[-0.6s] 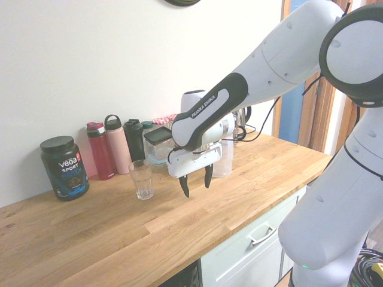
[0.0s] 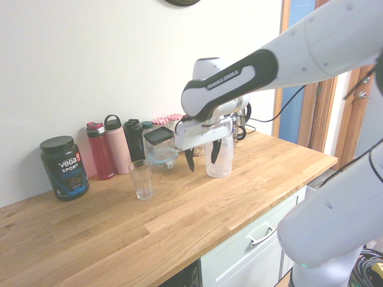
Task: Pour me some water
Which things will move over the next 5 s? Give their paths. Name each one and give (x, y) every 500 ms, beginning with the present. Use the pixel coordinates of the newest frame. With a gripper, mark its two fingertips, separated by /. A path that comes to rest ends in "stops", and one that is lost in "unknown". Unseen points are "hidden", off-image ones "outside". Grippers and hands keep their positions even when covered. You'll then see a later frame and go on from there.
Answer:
clear plastic pitcher with blue lid: (218, 149) (218, 149) (218, 149) (218, 149) (217, 150) (216, 150) (220, 147) (208, 147) (183, 150) (180, 150) (176, 151)
robot gripper: (193, 171)/(213, 164) (202, 166)/(221, 159) (211, 160)/(230, 154) (220, 155)/(237, 149) (222, 154)/(234, 149) (224, 152)/(231, 149) (229, 147)/(234, 145) (218, 143)/(222, 140) (194, 141)/(198, 138) (186, 138)/(189, 134) (180, 139)/(182, 135)

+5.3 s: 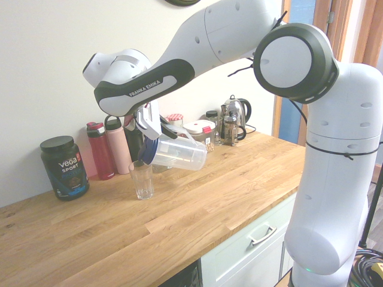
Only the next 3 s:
clear plastic pitcher with blue lid: (172, 151) (181, 141) (189, 132) (201, 134) (213, 136) (221, 139) (220, 146)
robot gripper: (176, 139)/(178, 135) (187, 130)/(190, 126) (197, 121)/(202, 118) (208, 129)/(213, 127) (219, 138)/(224, 135) (226, 145)/(231, 142) (225, 151)/(231, 148)

